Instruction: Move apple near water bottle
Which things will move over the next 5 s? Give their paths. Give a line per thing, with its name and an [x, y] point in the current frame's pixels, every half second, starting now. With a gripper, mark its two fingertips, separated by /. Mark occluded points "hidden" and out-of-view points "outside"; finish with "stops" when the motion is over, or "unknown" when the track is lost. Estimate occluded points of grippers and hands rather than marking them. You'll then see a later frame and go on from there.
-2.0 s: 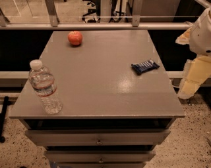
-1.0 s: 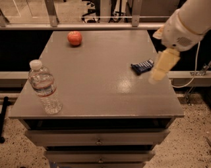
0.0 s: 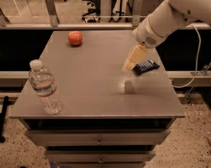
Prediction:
red apple: [75, 38] [75, 38] [75, 38] [75, 38] [75, 38] [75, 38] [75, 38] [76, 36] [79, 34] [85, 39] [89, 44]
robot gripper with yellow fingers: [124, 70]/[133, 32] [107, 58]/[121, 29] [91, 50]/[107, 28] [79, 46]/[96, 28] [71, 44]/[86, 28] [65, 44]/[77, 30] [67, 44]/[73, 32] [68, 40]/[73, 32] [73, 37]/[76, 31] [79, 45]/[83, 34] [83, 51]/[87, 38]

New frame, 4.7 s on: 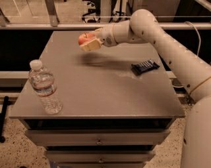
red apple: [87, 41] [90, 46] [88, 49] [85, 54] [83, 64] [79, 74] [77, 82] [77, 87] [78, 89] [78, 90] [78, 91]
robot gripper with yellow fingers: [81, 48]/[85, 35] [85, 53]/[88, 39] [84, 56]/[86, 42] [81, 61]/[83, 47] [80, 72]/[80, 56] [77, 84]/[76, 66] [75, 92]/[73, 74] [76, 97]/[72, 79] [76, 100]/[72, 80] [77, 102]/[73, 81] [81, 108]/[76, 77]

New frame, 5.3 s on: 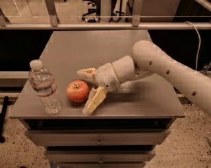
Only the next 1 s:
robot gripper with yellow fingers: [85, 113]/[78, 72] [91, 106]/[83, 65] [106, 88]/[96, 42]

